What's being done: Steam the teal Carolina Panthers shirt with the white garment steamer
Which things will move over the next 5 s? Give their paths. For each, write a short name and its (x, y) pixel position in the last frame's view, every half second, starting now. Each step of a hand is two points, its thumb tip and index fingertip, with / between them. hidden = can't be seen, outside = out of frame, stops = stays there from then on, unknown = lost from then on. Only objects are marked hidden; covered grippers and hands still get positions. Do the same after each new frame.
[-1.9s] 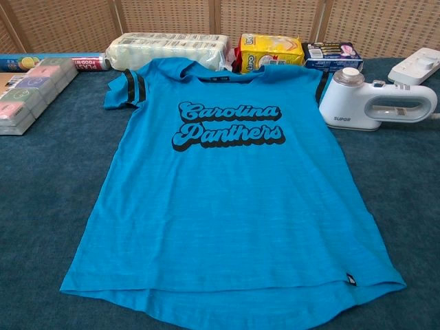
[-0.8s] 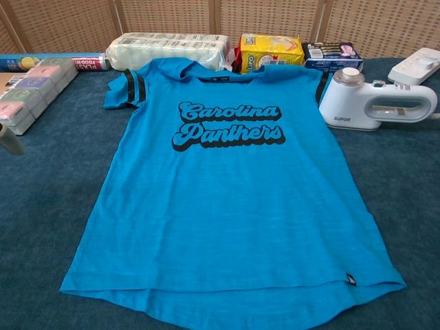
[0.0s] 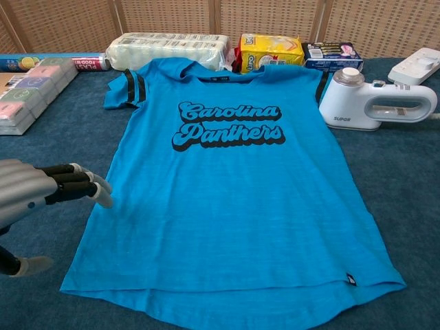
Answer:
left robot hand: (51, 262)/(110, 205) (77, 294)/(144, 219) (82, 300)/(147, 227) (91, 284)/(150, 213) (99, 259)/(148, 206) (108, 241)/(126, 231) (106, 240)/(118, 240) (108, 239)/(120, 241) (115, 240)/(126, 242) stops
right robot hand: outside outside outside outside outside outside outside outside (393, 74)/(377, 30) (390, 95)/(372, 59) (394, 104)/(380, 78)

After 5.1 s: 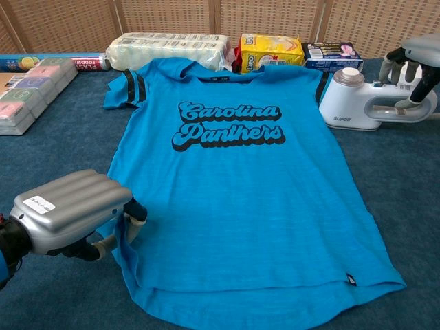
white garment steamer: (371, 102) (371, 102) (371, 100) (371, 102) (373, 93) (373, 85) (376, 74) (373, 52) (375, 63) (342, 114) (305, 147)
left robot hand: (118, 239)/(128, 242) (118, 239)/(128, 241) (117, 239)/(127, 240) (118, 239)/(129, 240) (116, 237)/(126, 239) (115, 236)/(125, 237) stops
right robot hand: (395, 105)/(382, 82) (394, 107)/(388, 85) (390, 105)/(389, 83) (386, 107)/(385, 82) (384, 98)/(386, 76) (379, 89)/(388, 69) (383, 79)/(395, 58) (384, 58)/(400, 31) (385, 69)/(400, 42) (351, 118)/(358, 89) (313, 150)/(317, 122)

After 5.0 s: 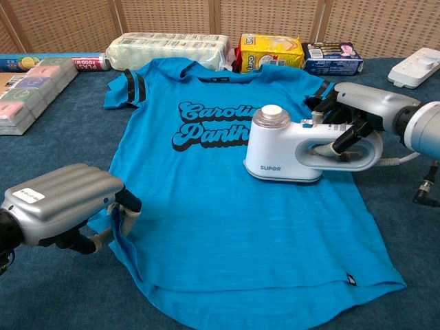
white garment steamer: (305, 147) (278, 153) (293, 162) (287, 163) (265, 168) (287, 171) (277, 170) (253, 172) (260, 172) (284, 169) (268, 169)
right robot hand: (313, 150)/(317, 122) (289, 156)/(289, 128) (305, 165)/(303, 136) (300, 169)/(299, 140) (278, 175)/(276, 146) (299, 179)/(298, 149) (288, 178)/(286, 148) (262, 180)/(258, 151) (269, 181)/(265, 151) (293, 178)/(288, 149) (277, 177)/(271, 149)

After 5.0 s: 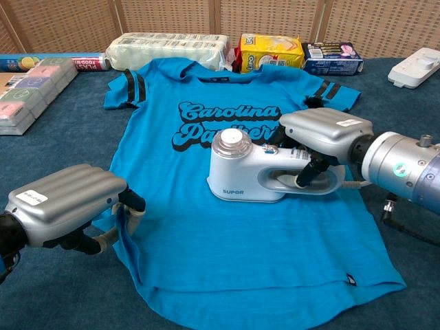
white garment steamer: (268, 169) (276, 181) (285, 187) (283, 167) (285, 151) (285, 152) (277, 176) (334, 118) (389, 95) (405, 103) (412, 110)
right robot hand: (277, 177)/(271, 149) (285, 190)/(279, 160) (295, 196)/(288, 166) (293, 176)/(287, 147) (295, 158)/(290, 131) (294, 160)/(289, 133) (287, 184)/(281, 155) (339, 124)/(337, 95) (395, 101)/(394, 73) (412, 107)/(414, 80) (419, 115)/(422, 88)

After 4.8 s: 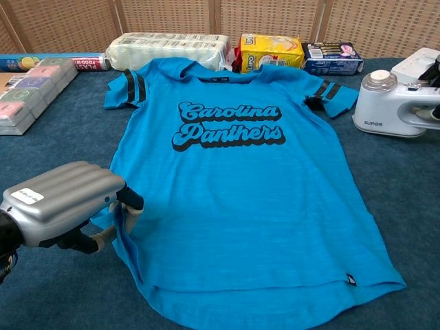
white garment steamer: (410, 109) (413, 112) (415, 114) stops
left robot hand: (116, 232)/(127, 232) (117, 232)/(128, 232) (119, 232)/(130, 232) (121, 232)/(132, 232) (121, 232)/(132, 232) (116, 232)/(127, 232) (96, 250)/(122, 231) (38, 245)/(75, 204) outside outside outside
right robot hand: (417, 113)/(420, 85) (421, 117)/(425, 91) (424, 120)/(427, 94) (424, 122)/(422, 87) (419, 122)/(413, 75) (409, 109)/(407, 60) (413, 92)/(414, 40) outside outside outside outside

